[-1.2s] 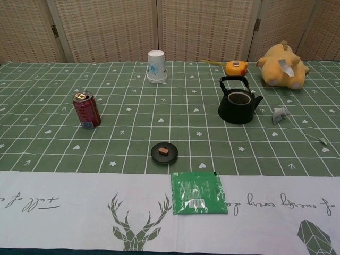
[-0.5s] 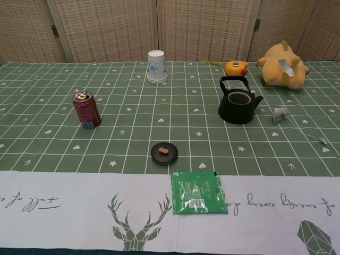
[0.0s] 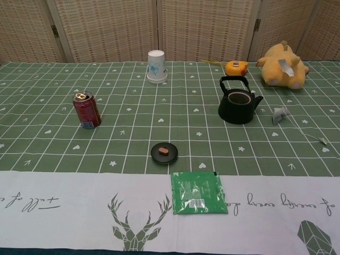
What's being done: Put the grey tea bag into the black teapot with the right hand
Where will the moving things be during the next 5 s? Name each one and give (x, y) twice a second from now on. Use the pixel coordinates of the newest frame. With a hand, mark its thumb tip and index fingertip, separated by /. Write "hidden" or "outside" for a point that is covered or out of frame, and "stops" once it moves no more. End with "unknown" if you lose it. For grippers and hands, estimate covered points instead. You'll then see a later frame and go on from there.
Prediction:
right robot hand: outside outside (339, 145)/(336, 132) (334, 144)/(327, 131) (328, 144)/(321, 132) (324, 145)/(320, 135) (324, 146)/(323, 139) (331, 146)/(331, 141) (331, 140)/(333, 136) (327, 112)/(330, 108) (313, 60)/(316, 54)

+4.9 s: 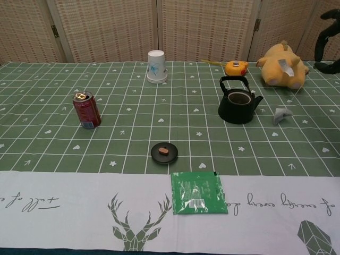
grey tea bag: (282, 115) (285, 111) (264, 92) (248, 90) (241, 96) (239, 97) (242, 96) (240, 101) (238, 105) hidden hidden
right robot hand: (315, 65)/(318, 60) (305, 40)/(308, 34) (287, 25)/(289, 20) (267, 25)/(269, 20) (255, 41)/(256, 36) (265, 76)/(265, 71) (281, 123)/(281, 119) (271, 134)/(270, 130) (265, 135)/(258, 126) (277, 128)/(262, 100) (317, 119)/(303, 82)

